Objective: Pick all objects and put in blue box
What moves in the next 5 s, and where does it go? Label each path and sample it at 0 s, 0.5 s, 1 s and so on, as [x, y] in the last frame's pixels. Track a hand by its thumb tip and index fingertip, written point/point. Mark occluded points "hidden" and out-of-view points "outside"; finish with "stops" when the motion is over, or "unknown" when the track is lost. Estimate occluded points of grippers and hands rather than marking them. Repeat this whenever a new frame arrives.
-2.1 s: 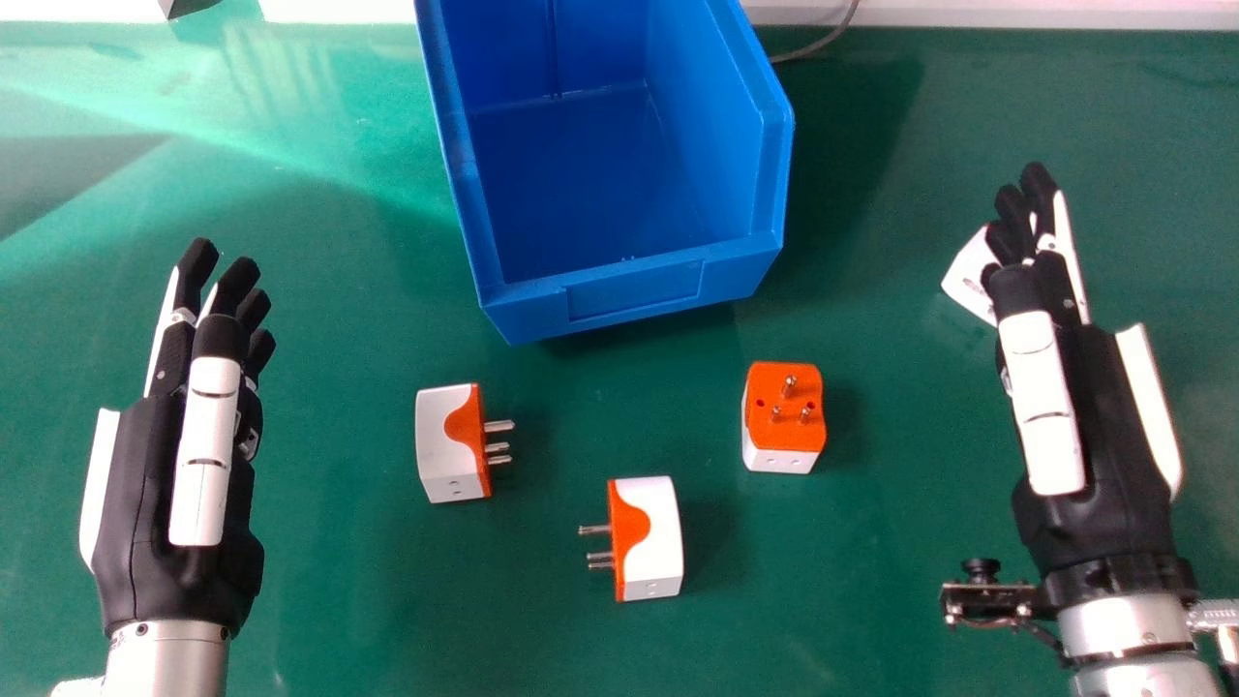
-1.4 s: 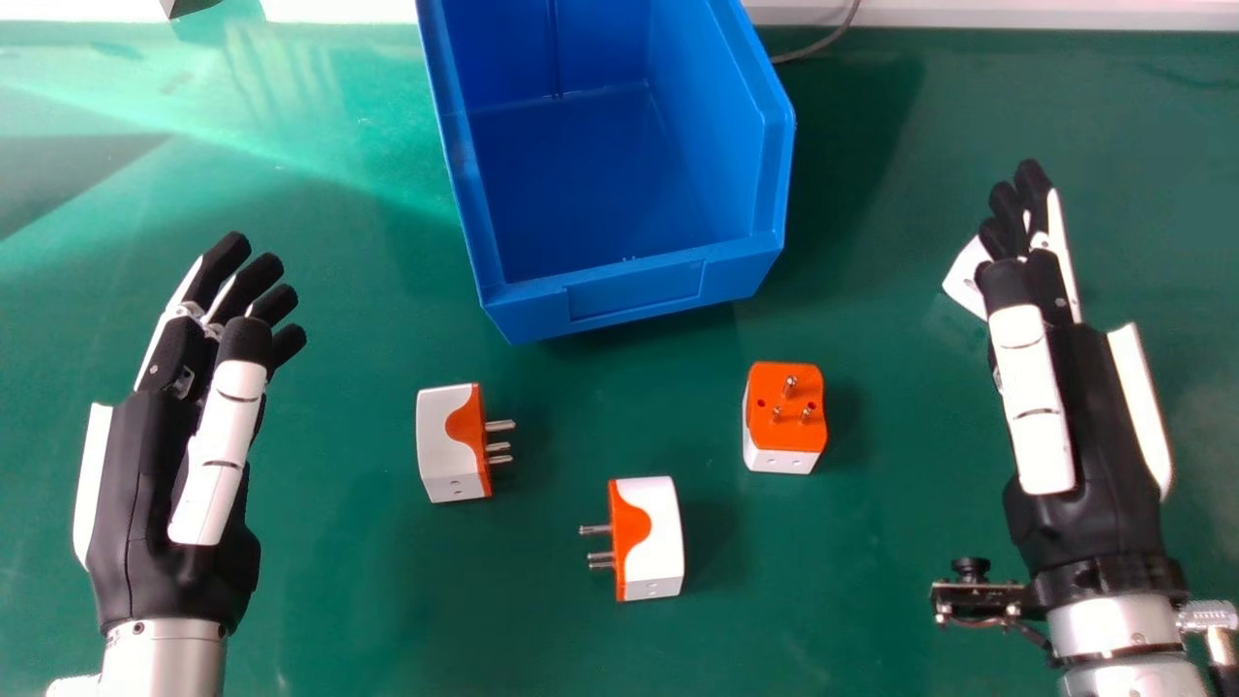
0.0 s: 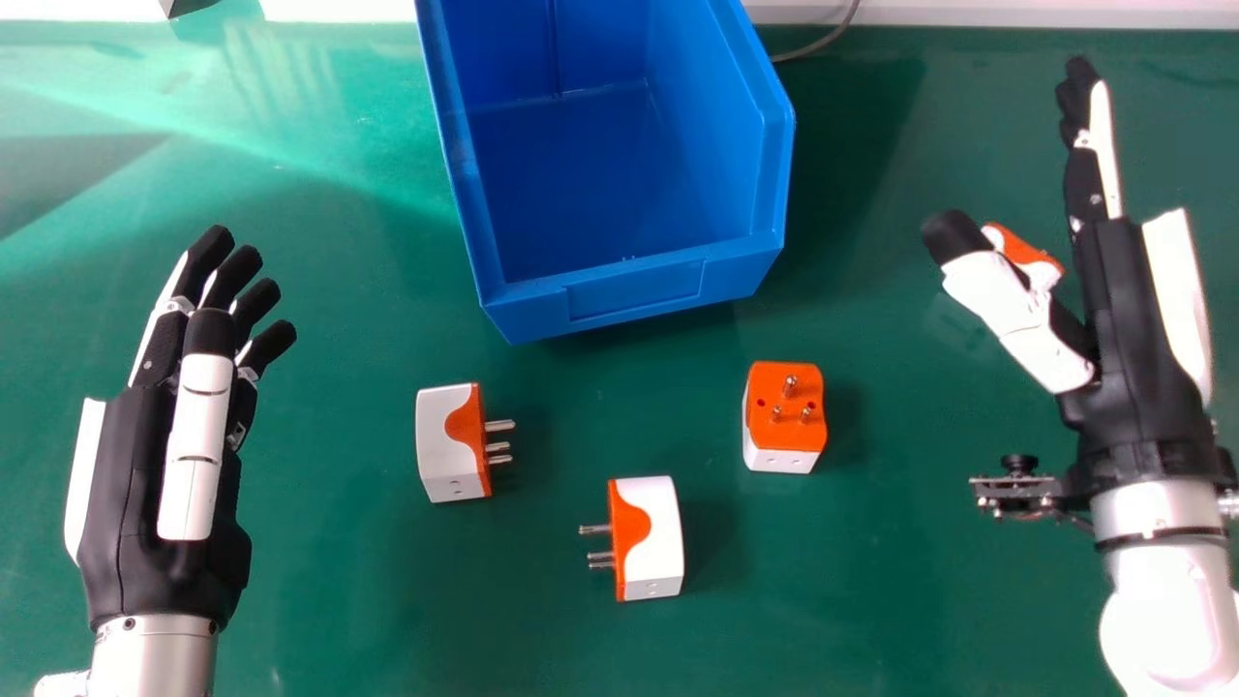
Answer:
left robot hand: [211, 318]/[221, 234] [207, 315]/[227, 233] [203, 313]/[234, 233] [200, 310]/[236, 231] [199, 307]/[235, 228] [194, 305]/[231, 223] [193, 304]/[229, 222] [189, 304]/[230, 221] stops
right robot hand: [935, 225]/[1078, 66] [936, 245]/[1078, 84] [937, 265]/[1078, 101] [942, 284]/[1078, 119] [947, 301]/[1071, 138] [939, 315]/[1045, 162] [944, 330]/[1044, 184] [949, 326]/[1049, 182] [960, 321]/[1061, 185] [966, 319]/[1061, 191] [964, 326]/[1052, 197]

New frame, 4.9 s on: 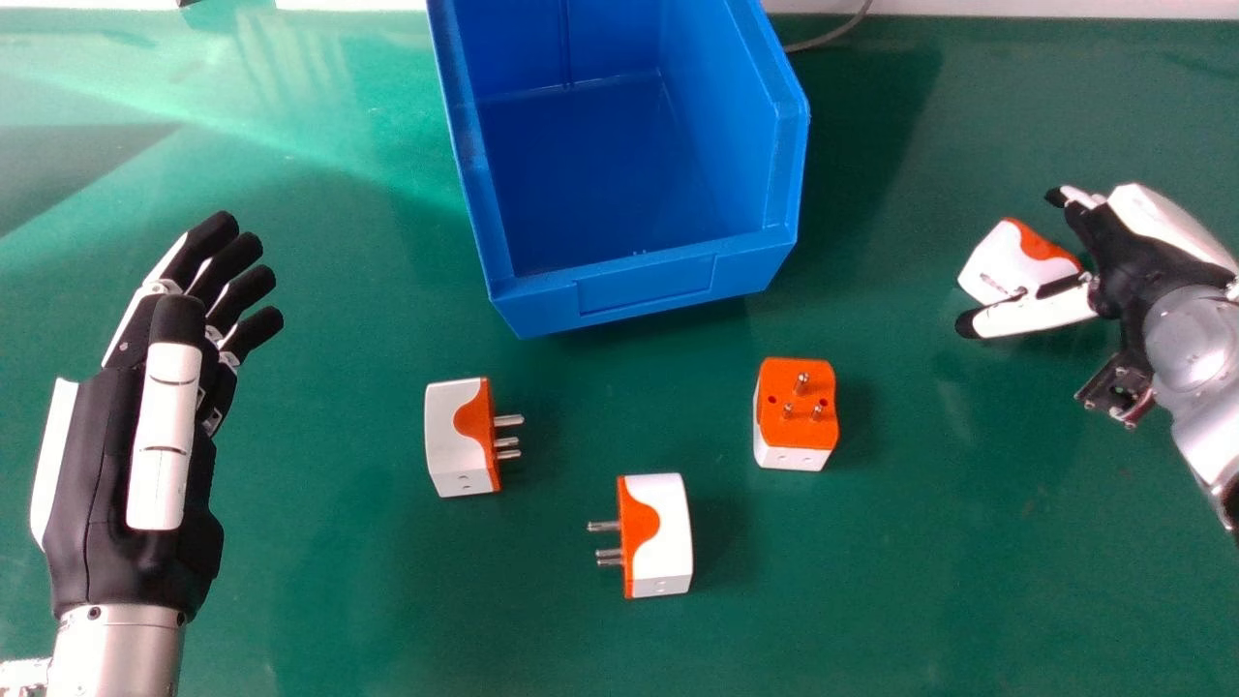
white and orange plug adapter: [1009, 269] [1009, 269] [1012, 271] [1016, 273] [1011, 279] [1004, 286] [1000, 288] [999, 288] [1000, 285] [1014, 270] [1029, 255]
right robot hand: [964, 325]/[1053, 196] [966, 327]/[1047, 201] [973, 330]/[1046, 210] [980, 332]/[1044, 219] [986, 339]/[1041, 232] [993, 346]/[1039, 246] [993, 349]/[1035, 252] [992, 350]/[1033, 252] [991, 347]/[1032, 248] [1002, 332]/[1043, 231] [1012, 317]/[1055, 214]

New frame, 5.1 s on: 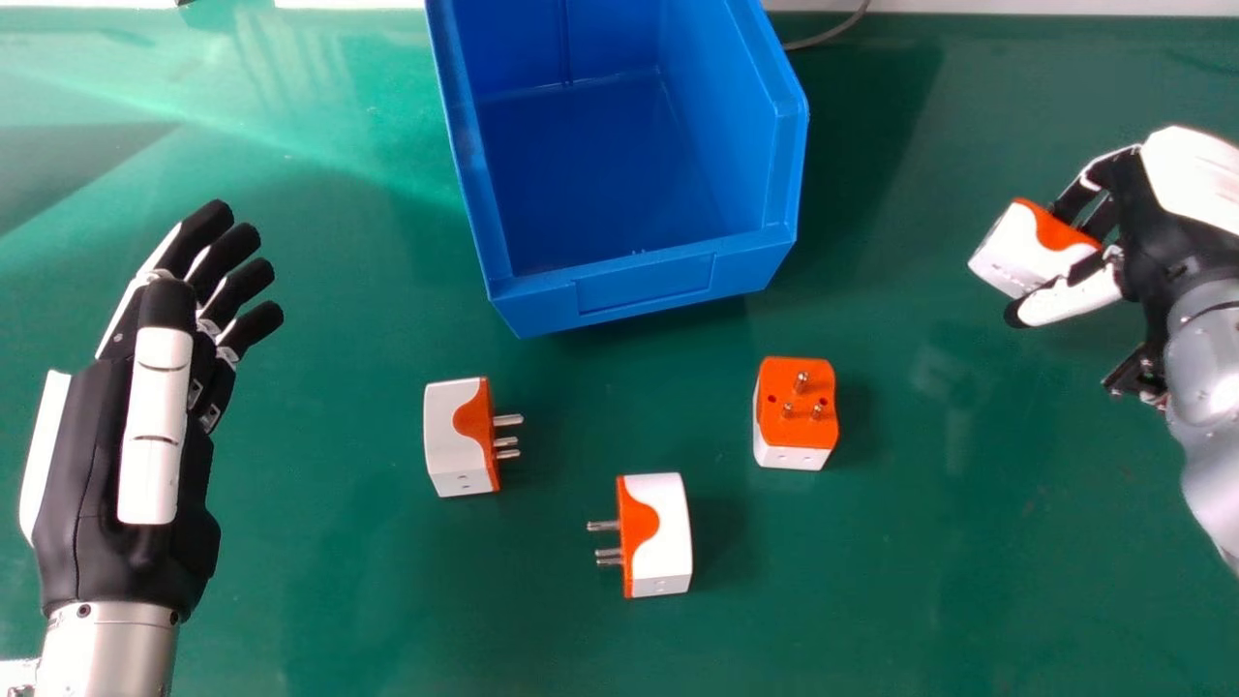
white and orange plug adapter: [1032, 252] [999, 246] [925, 288] [854, 315] [777, 318] [713, 281] [653, 235] [593, 189] [581, 132] [580, 134] [578, 151]
right robot hand: [1014, 314]/[1057, 211] [972, 312]/[1022, 205] [895, 357]/[948, 242] [823, 388]/[874, 264] [749, 396]/[799, 264] [693, 354]/[736, 224] [643, 299]/[675, 175] [593, 245]/[614, 126] [584, 182]/[602, 73] [585, 179]/[601, 77] [586, 193]/[599, 95]

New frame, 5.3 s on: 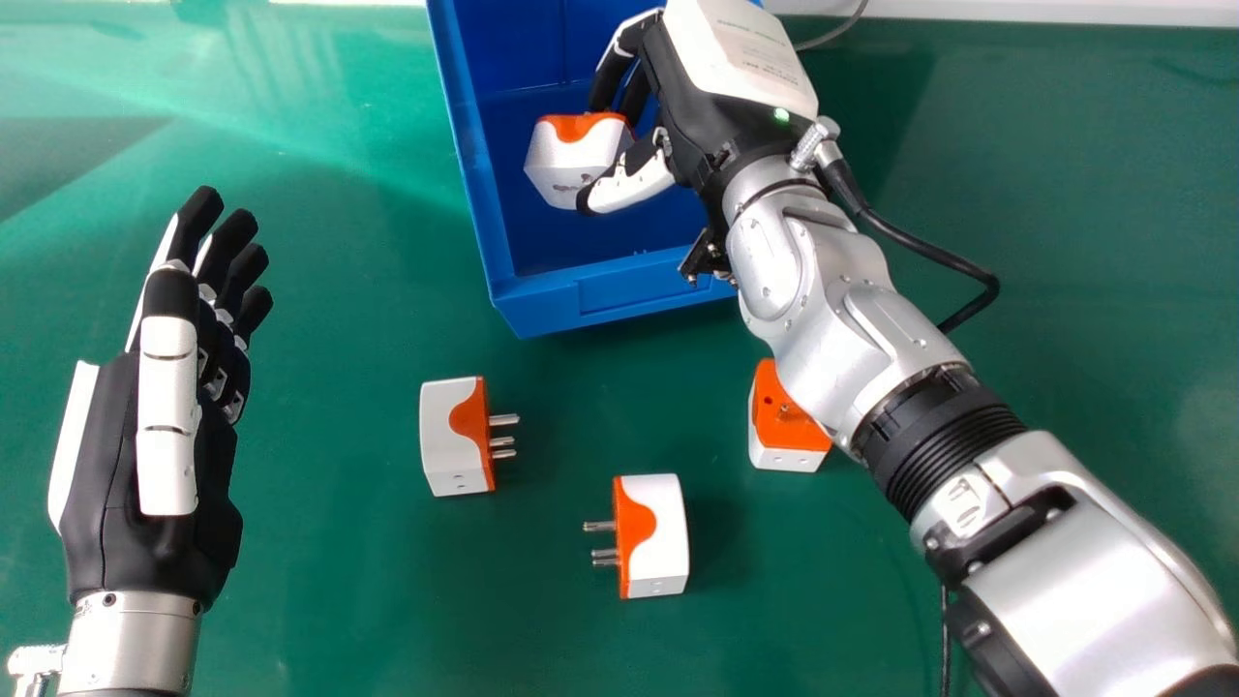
white and orange plug adapter: [577, 161] [589, 181] [599, 181] [602, 163] stops
blue plastic bin: [612, 155] [631, 156] [645, 158] [645, 159] [637, 160] stops
left robot hand: [170, 277]/[207, 196] [170, 277]/[206, 196] [170, 276]/[206, 194] [175, 273]/[211, 189] [186, 268]/[219, 183] [191, 276]/[219, 191] [195, 286]/[217, 203] [197, 282]/[217, 199] [198, 274]/[217, 192] stops
right robot hand: [587, 201]/[598, 107] [595, 220]/[609, 125] [601, 237]/[616, 140] [596, 229]/[618, 110] [580, 182]/[622, 18] [626, 282]/[655, 70] [688, 418]/[695, 159] [719, 467]/[728, 220] [742, 494]/[760, 275] [762, 513]/[785, 321] [768, 500]/[782, 326]

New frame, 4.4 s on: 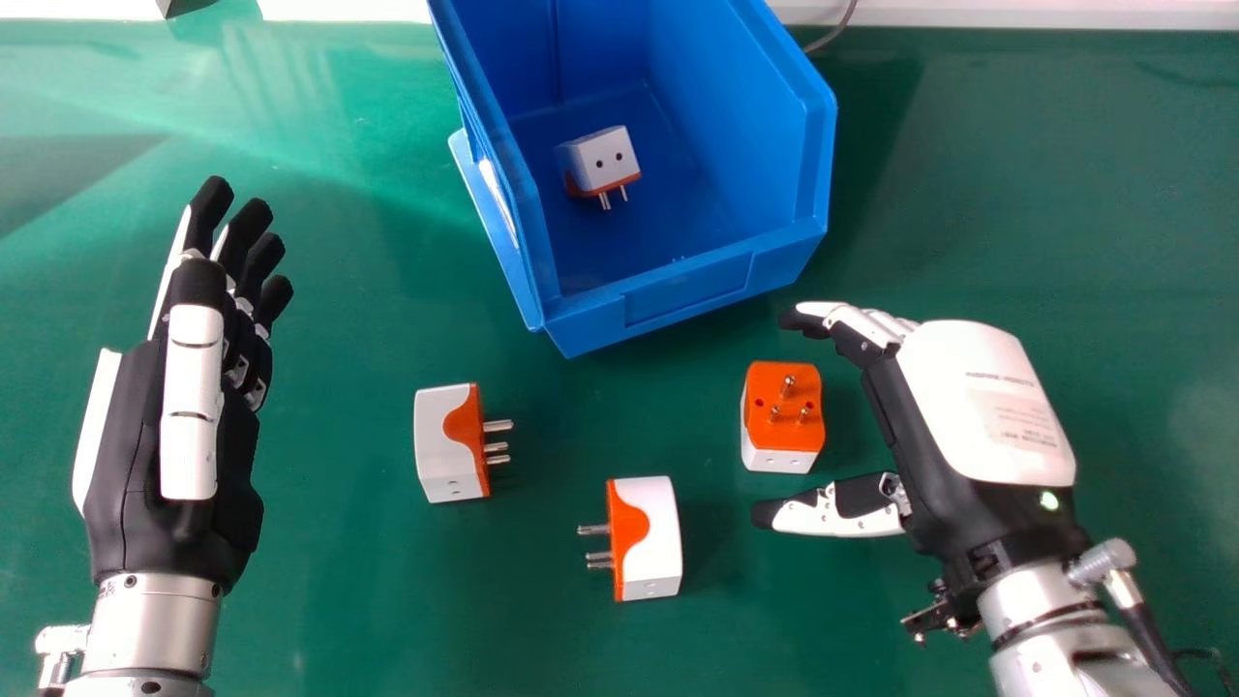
white and orange plug adapter: [788, 414] [788, 414] [788, 414] [783, 414] [767, 409] [759, 401] [755, 403] [761, 389] [766, 384] [770, 407] [775, 437]
blue plastic bin: [635, 161] [635, 161] [635, 161] [635, 161] [620, 163] [610, 165] [610, 165] [610, 165] [628, 161] stops
left robot hand: [199, 267]/[217, 186] [197, 269]/[215, 187] [194, 270]/[214, 187] [194, 269]/[213, 184] [189, 268]/[208, 183] [190, 267]/[211, 182] [184, 256]/[209, 172] [184, 240]/[219, 155] stops
right robot hand: [761, 515]/[786, 319] [766, 503]/[783, 325] [772, 491]/[780, 331] [776, 482]/[777, 328] [765, 477]/[759, 312] [755, 470]/[743, 316] [751, 469]/[743, 339] [759, 451]/[753, 329] [765, 446]/[763, 323] [770, 470]/[767, 343] [775, 500]/[769, 371]

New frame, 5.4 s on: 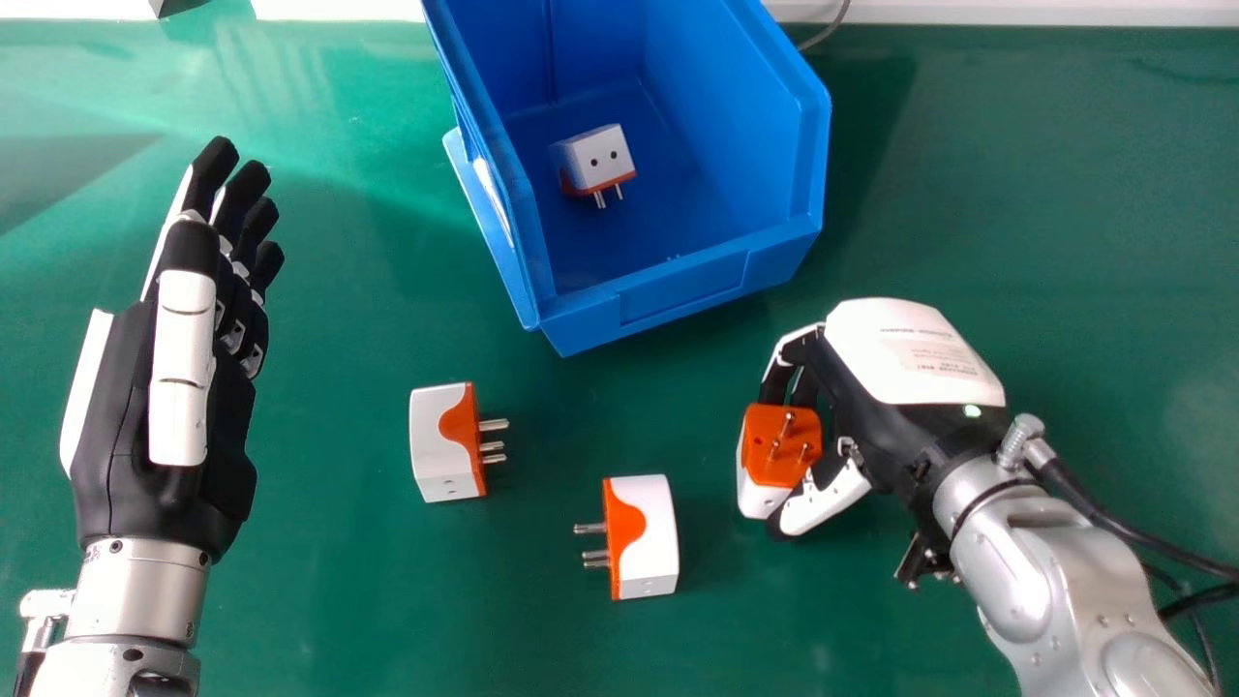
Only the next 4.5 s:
white and orange plug adapter: [778, 461] [770, 450] [745, 402] [701, 304] [675, 200] [639, 131] [609, 165] [613, 179] [625, 185] [637, 192]
right robot hand: [778, 525]/[771, 393] [767, 523]/[759, 377] [746, 488]/[729, 321] [704, 397]/[677, 216] [681, 288]/[649, 114] [645, 212]/[618, 49] [621, 232]/[589, 93] [625, 242]/[596, 111] [635, 247]/[611, 118] [645, 252]/[625, 126]

